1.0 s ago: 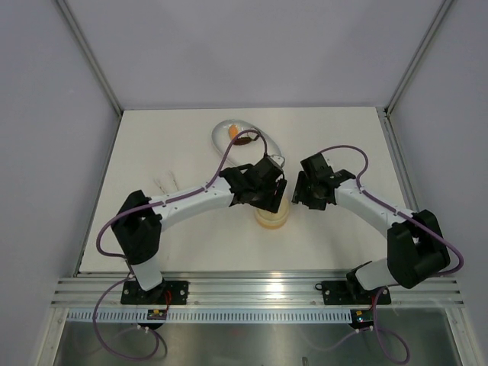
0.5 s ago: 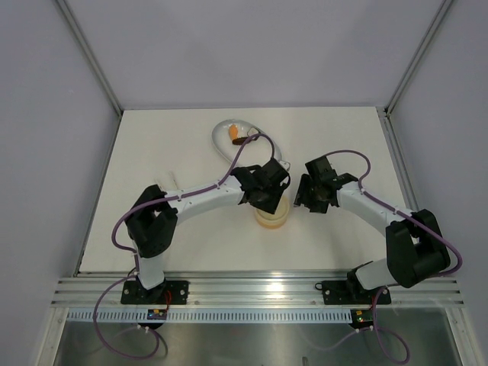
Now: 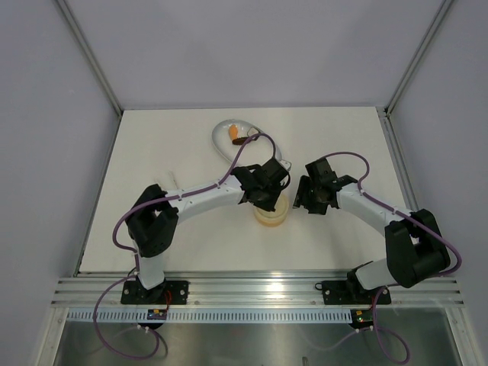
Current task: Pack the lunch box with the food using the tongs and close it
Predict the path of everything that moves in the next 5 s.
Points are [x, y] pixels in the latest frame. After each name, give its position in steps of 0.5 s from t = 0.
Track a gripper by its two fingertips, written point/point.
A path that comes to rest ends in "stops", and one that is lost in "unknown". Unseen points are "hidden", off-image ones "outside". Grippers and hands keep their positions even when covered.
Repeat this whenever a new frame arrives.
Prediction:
round cream lunch box with orange-handled lid: [271, 209] [271, 209] [271, 209] [270, 209] [268, 210] [268, 210] [266, 209] [266, 216] [265, 222] stops
robot's left gripper: [271, 208]/[271, 208] [266, 207]/[272, 210] [236, 196]/[243, 197] [228, 203]/[233, 203] [224, 201]/[229, 200] [224, 205]/[229, 204] [225, 206]/[230, 205] [226, 206]/[231, 205] [229, 206]/[233, 205] [239, 208]/[242, 206] [244, 207]/[247, 205]
robot's right gripper: [294, 206]/[309, 211] [296, 204]/[310, 208] [277, 205]/[289, 200] [273, 204]/[284, 196] [265, 205]/[275, 193] [259, 208]/[266, 195] [258, 204]/[265, 194] [253, 208]/[258, 204] [262, 202]/[272, 198] [257, 214]/[269, 211] [264, 214]/[265, 214]

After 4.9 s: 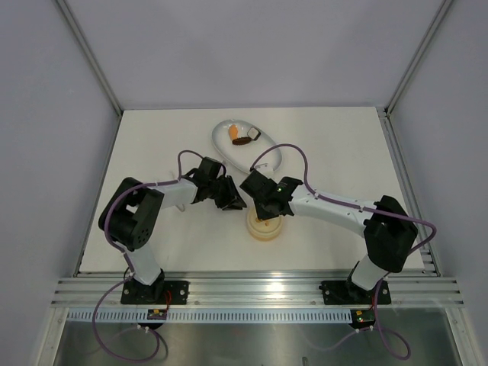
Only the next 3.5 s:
round cream lunch box with orange-handled lid: [265, 223] [265, 223] [265, 223] [271, 216] [275, 205] stops
robot's left gripper: [243, 207]/[246, 205] [252, 205]/[256, 203] [253, 211]/[255, 210] [255, 215]/[257, 213] [260, 224]/[262, 223] [221, 197]/[226, 196] [182, 182]/[207, 177] [171, 174]/[198, 168]
robot's right gripper: [264, 214]/[265, 214] [265, 215]/[265, 214] [267, 214]/[268, 214] [276, 205]/[277, 206] [278, 196]/[278, 196] [275, 184]/[301, 189] [320, 174]/[347, 185] [333, 178]/[361, 191]

